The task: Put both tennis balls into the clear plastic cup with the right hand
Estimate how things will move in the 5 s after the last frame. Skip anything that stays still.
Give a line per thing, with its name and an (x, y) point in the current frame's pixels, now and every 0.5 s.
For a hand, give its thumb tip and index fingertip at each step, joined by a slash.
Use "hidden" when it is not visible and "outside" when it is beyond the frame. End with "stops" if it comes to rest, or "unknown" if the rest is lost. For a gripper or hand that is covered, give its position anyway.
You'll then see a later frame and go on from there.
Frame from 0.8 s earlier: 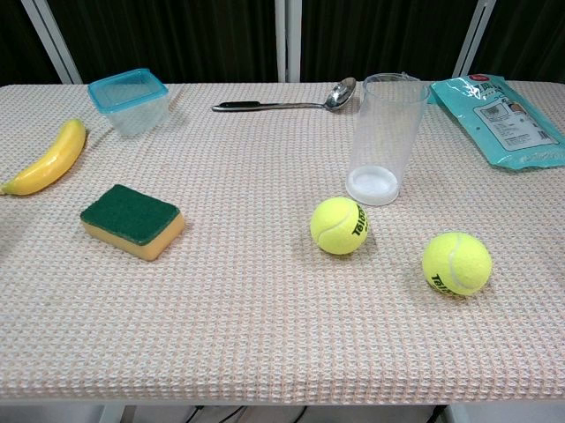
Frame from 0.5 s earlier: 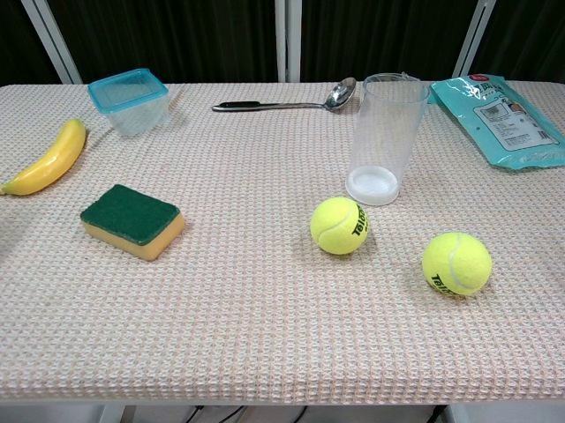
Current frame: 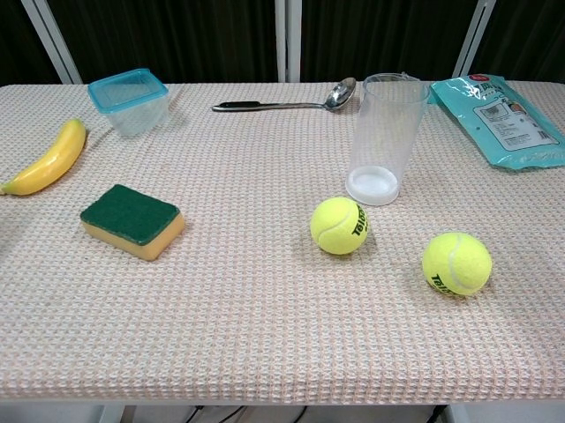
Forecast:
yellow tennis ball: (456, 263) (456, 263) (460, 222) (456, 160) (427, 44) (402, 83) (380, 156) (379, 170) stops
yellow tennis ball: (339, 226) (339, 226) (339, 226) (339, 226) (339, 226) (339, 226) (339, 226) (339, 226) (339, 226) (340, 228) (324, 192)
right robot hand: outside (507, 288)/(433, 192) (489, 252)/(431, 177) (468, 195)/(427, 135) (436, 83)/(413, 12) (426, 92)/(398, 11) (408, 95)/(370, 0) (385, 181)/(311, 94) (382, 247)/(296, 175) (377, 251)/(312, 200) (356, 213)/(301, 164)

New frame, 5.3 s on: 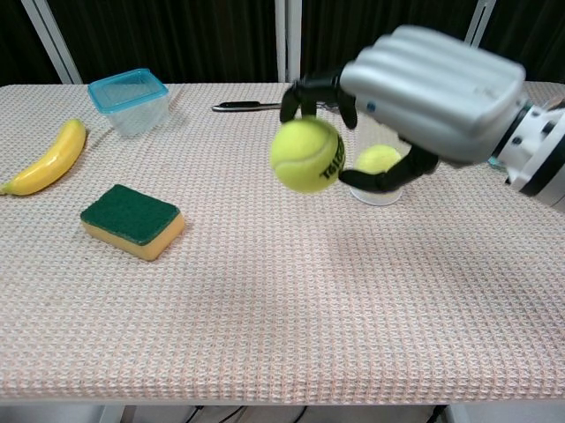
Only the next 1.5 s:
yellow tennis ball: (307, 154) (368, 36) (412, 62) (401, 94)
right robot hand: (341, 176)/(285, 120) (396, 65)/(351, 3) (442, 72)/(409, 4) (441, 85)/(406, 0)

